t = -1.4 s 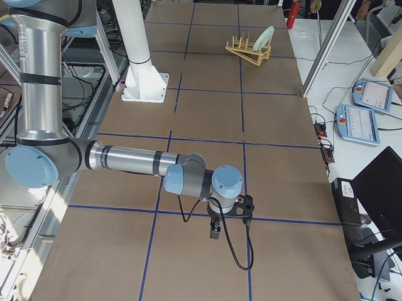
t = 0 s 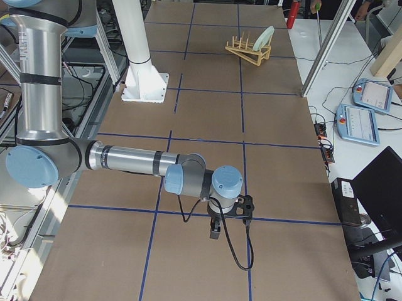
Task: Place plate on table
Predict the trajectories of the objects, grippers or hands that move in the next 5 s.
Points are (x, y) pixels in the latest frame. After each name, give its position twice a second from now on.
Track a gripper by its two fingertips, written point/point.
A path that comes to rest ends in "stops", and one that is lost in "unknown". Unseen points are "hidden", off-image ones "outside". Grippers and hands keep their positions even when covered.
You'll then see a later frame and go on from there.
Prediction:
robot's left gripper: outside outside (254, 10)/(257, 9) (255, 22)/(260, 15) (258, 29)/(264, 22) (261, 34)/(266, 28) (264, 36)/(268, 31) (265, 36)/(268, 33) stops

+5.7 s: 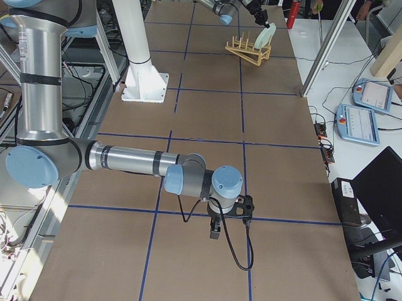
pale green plate: (265, 36) (266, 34) (265, 33) (265, 31) (266, 28) (267, 21) (267, 12) (261, 12) (252, 16) (238, 36) (227, 50)
robot's left gripper: (268, 32)/(268, 31) (269, 29)/(269, 29) (269, 27)/(269, 27) (268, 24)/(269, 24) (270, 20)/(270, 20) (272, 11)/(272, 10) (272, 3)/(272, 2) outside (256, 12)/(256, 12) (238, 40)/(238, 40) (224, 58)/(224, 59)

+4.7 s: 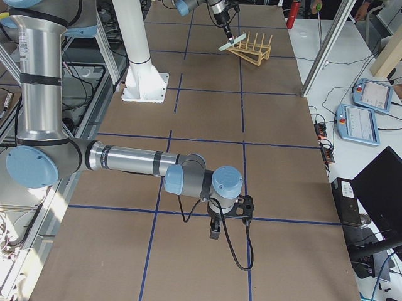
pale green plate: (232, 42) (223, 56) (219, 61) (217, 64) (216, 67) (214, 70) stops
robot's left gripper: (231, 48)/(231, 48) (220, 64)/(219, 64) (213, 70)/(213, 70) (211, 73)/(211, 74) (212, 70)/(209, 76) (214, 62)/(209, 72) (231, 45)/(226, 54) (248, 20)/(244, 29) outside/(248, 7) outside outside

